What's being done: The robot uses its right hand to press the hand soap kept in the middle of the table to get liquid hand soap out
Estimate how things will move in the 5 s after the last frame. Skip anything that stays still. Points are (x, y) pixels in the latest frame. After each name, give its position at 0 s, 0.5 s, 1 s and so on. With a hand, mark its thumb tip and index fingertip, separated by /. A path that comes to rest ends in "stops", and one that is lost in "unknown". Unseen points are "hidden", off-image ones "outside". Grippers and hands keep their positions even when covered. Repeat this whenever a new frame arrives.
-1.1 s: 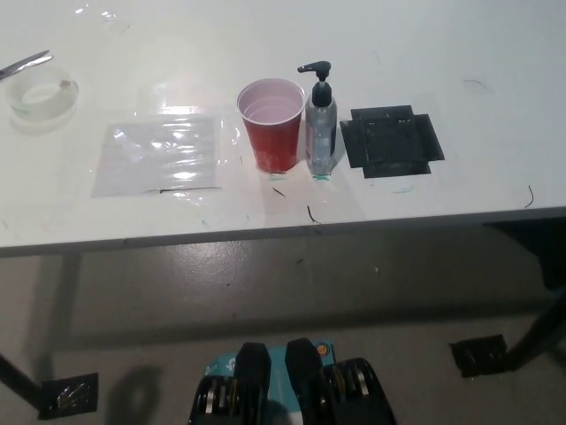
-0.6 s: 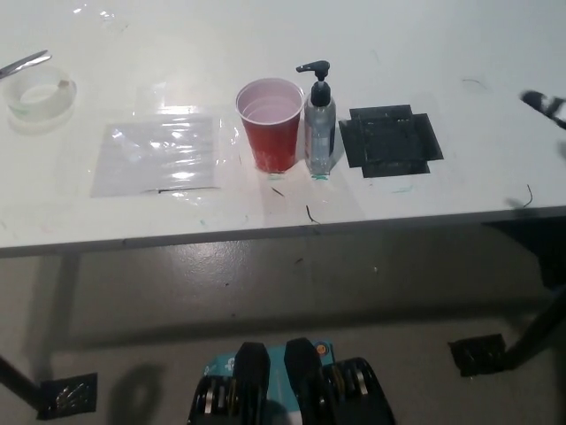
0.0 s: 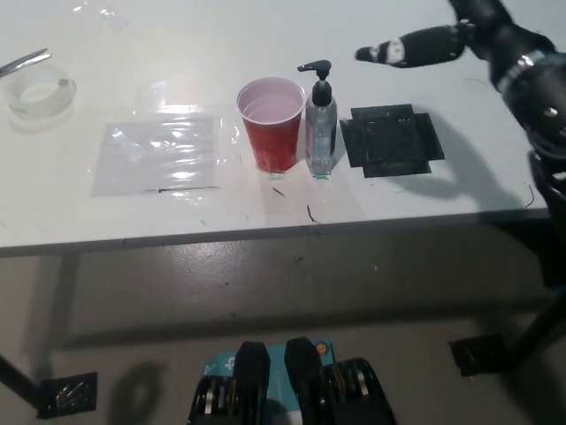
right robot hand: (357, 55)/(373, 0) (302, 82)/(281, 0) (312, 108)/(289, 8) (317, 129)/(284, 25) (300, 146)/(258, 50) (309, 155)/(266, 63) (306, 159)/(265, 66) (304, 157)/(265, 66) (303, 157)/(265, 66) (300, 157)/(262, 66) (298, 157)/(261, 66)

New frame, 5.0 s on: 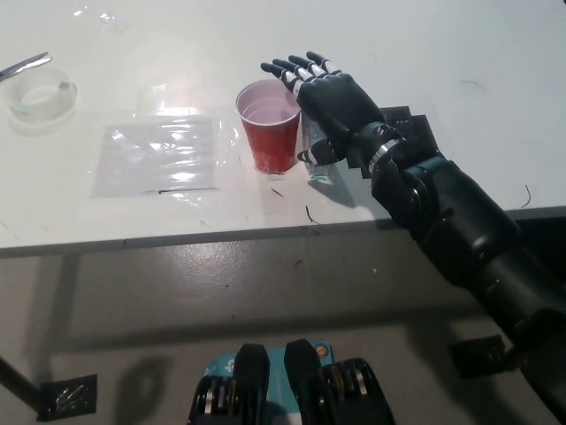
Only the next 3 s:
right robot hand: (298, 157)/(261, 66) (302, 154)/(262, 63) (283, 90)/(245, 0) (332, 79)/(319, 0) (419, 80)/(438, 0) (518, 190)/(562, 73) (532, 250)/(564, 159)

